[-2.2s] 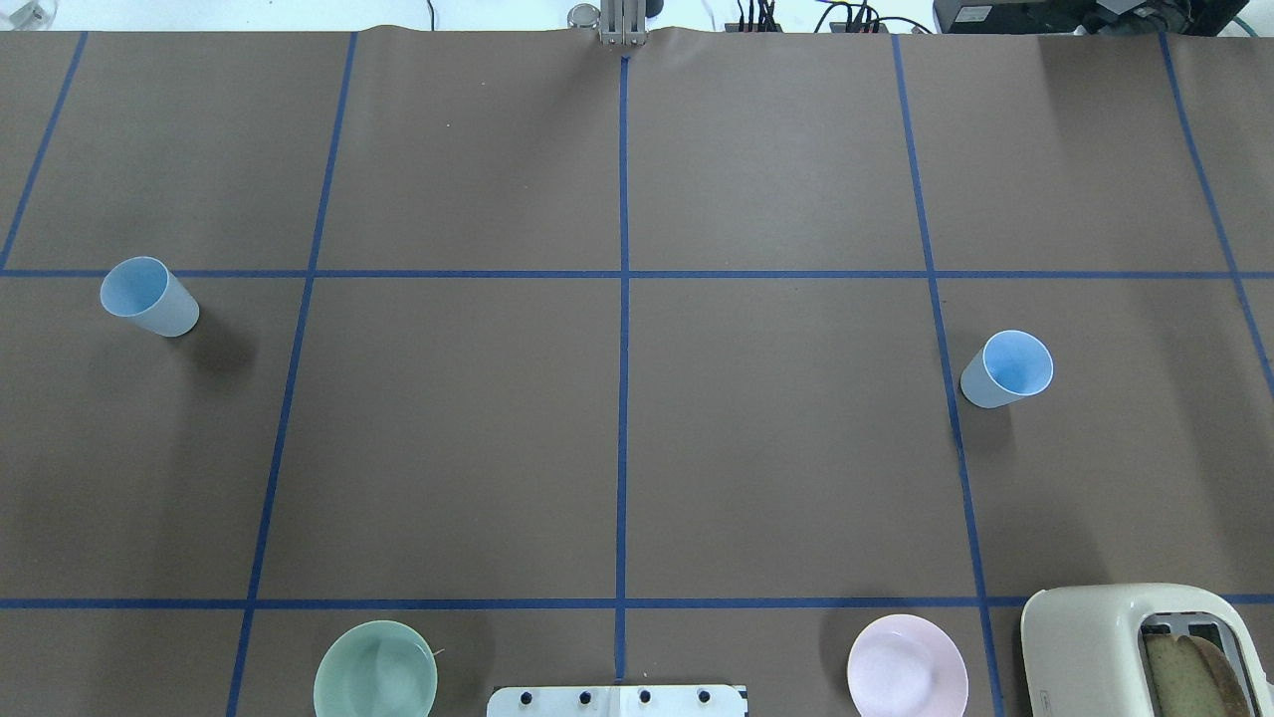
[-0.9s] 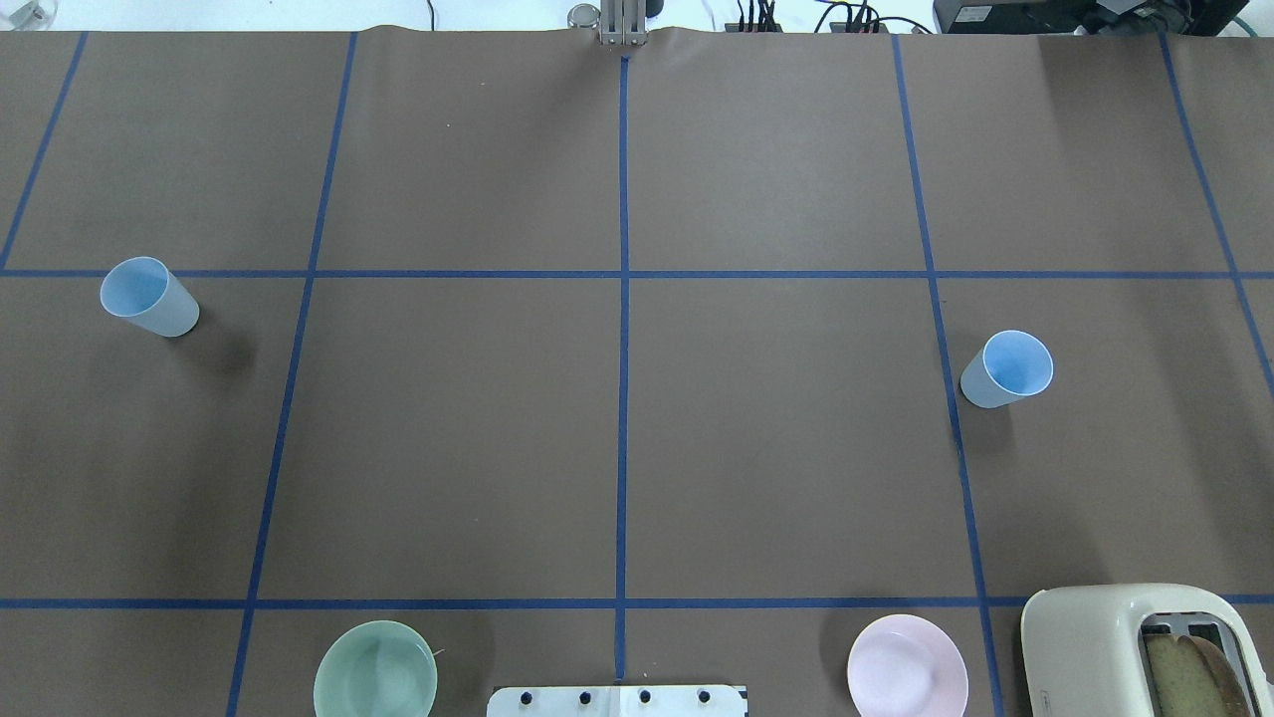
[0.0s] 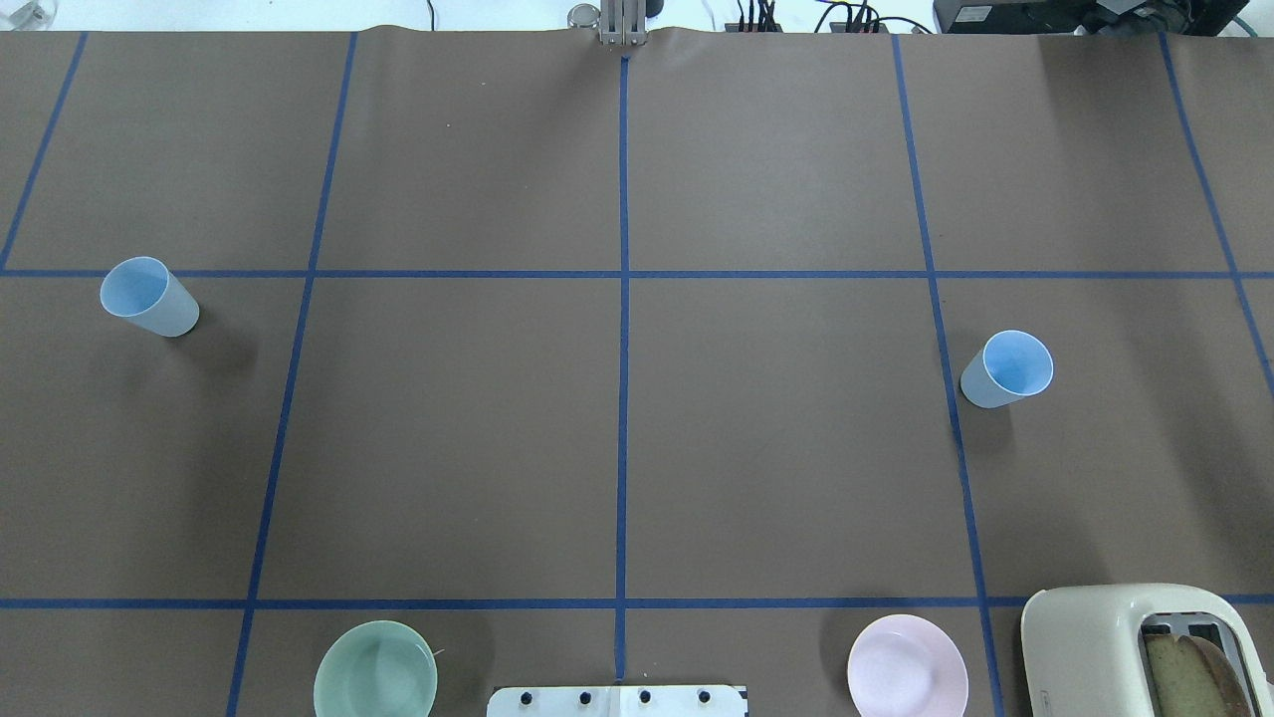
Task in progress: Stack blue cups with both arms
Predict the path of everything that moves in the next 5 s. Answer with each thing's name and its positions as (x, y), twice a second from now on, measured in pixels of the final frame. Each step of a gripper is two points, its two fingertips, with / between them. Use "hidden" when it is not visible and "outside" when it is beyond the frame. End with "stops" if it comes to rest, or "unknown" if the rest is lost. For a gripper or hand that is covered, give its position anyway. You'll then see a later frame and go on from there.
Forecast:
light blue cup: (149, 297) (149, 297) (149, 297) (149, 297) (156, 290) (260, 294) (406, 304) (553, 315) (584, 350) (614, 386) (619, 392)
robot's left gripper: outside outside/(19, 228) (36, 249)/(99, 263) (84, 262)/(132, 274) (120, 270)/(122, 271) (163, 240)/(165, 240) (353, 225)/(354, 225) (520, 301)/(521, 301) (589, 371)/(590, 371) (588, 381)/(590, 381) (590, 384)/(592, 384)

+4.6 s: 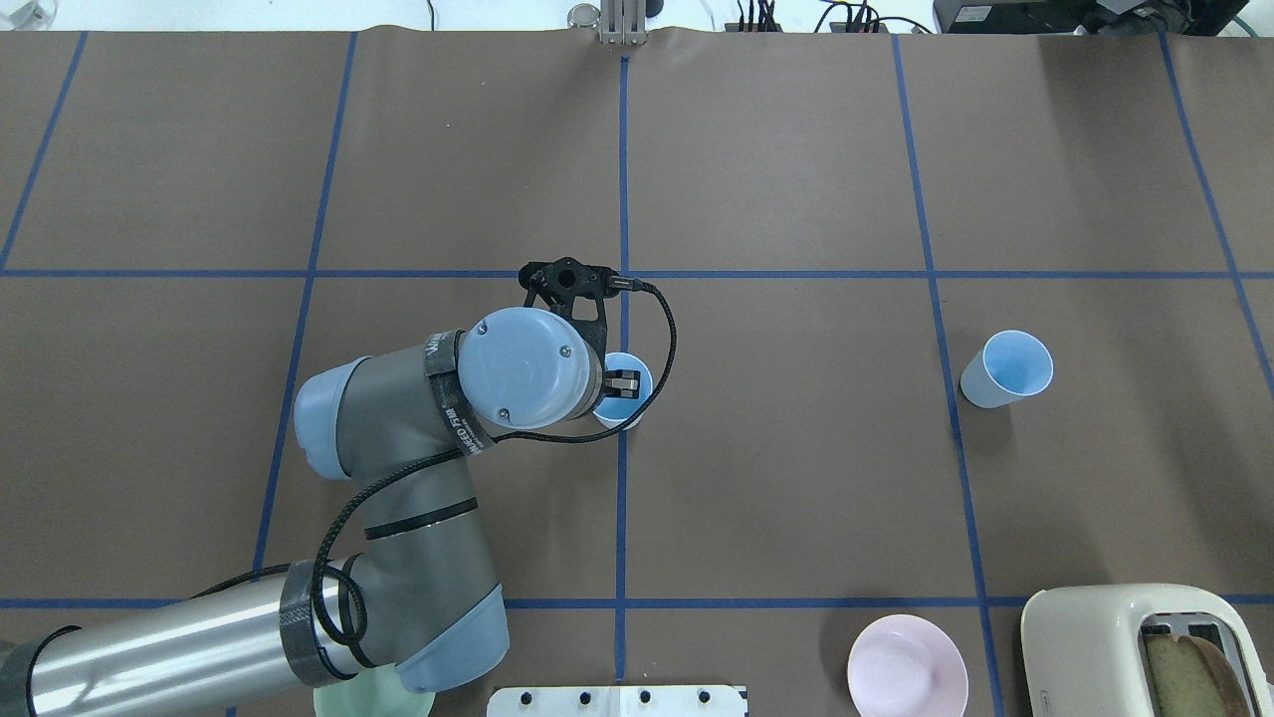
light blue cup: (1007, 368) (1007, 368) (1007, 368) (1007, 368) (1007, 368) (1007, 368) (1007, 368) (1007, 368) (1002, 370) (880, 311) (746, 248)
robot's left gripper: (589, 382)/(590, 382) (589, 384)/(594, 384) (515, 312)/(591, 320) (232, 158)/(312, 178) outside outside outside outside outside outside outside
robot's right gripper: outside outside outside (1256, 197)/outside (1123, 231)/(1190, 225) (1036, 295)/(1109, 283) (1011, 348)/(1075, 333) (1018, 368)/(1054, 358) (1028, 365)/(1031, 364) (979, 310)/(981, 309) (781, 250)/(783, 251)

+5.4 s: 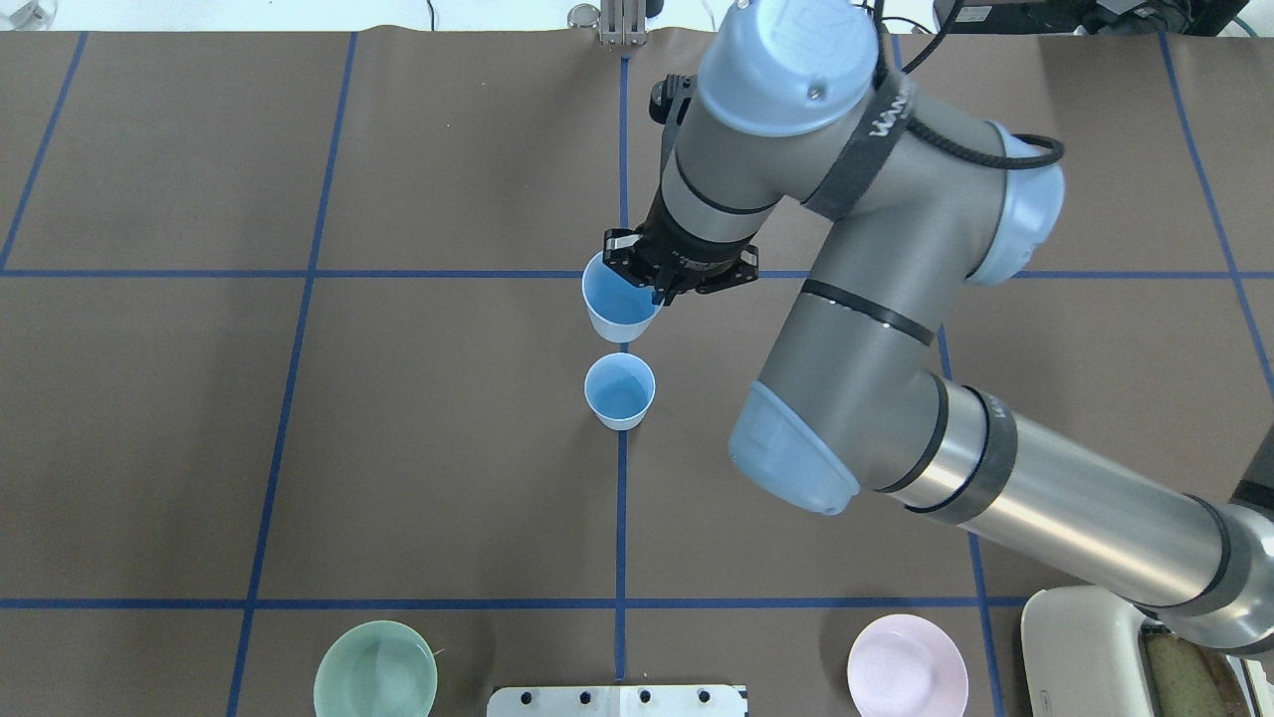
light blue cup: (621, 297) (614, 343) (615, 370) (617, 385) stops
robot's right gripper: (660, 296)/(663, 297) (647, 340)/(650, 341) (648, 365)/(650, 366) (651, 379)/(654, 379) (652, 384)/(655, 384) (636, 374)/(657, 374) (653, 290)/(729, 294) (901, 156)/(982, 148) (1182, 161)/(1257, 137) outside outside

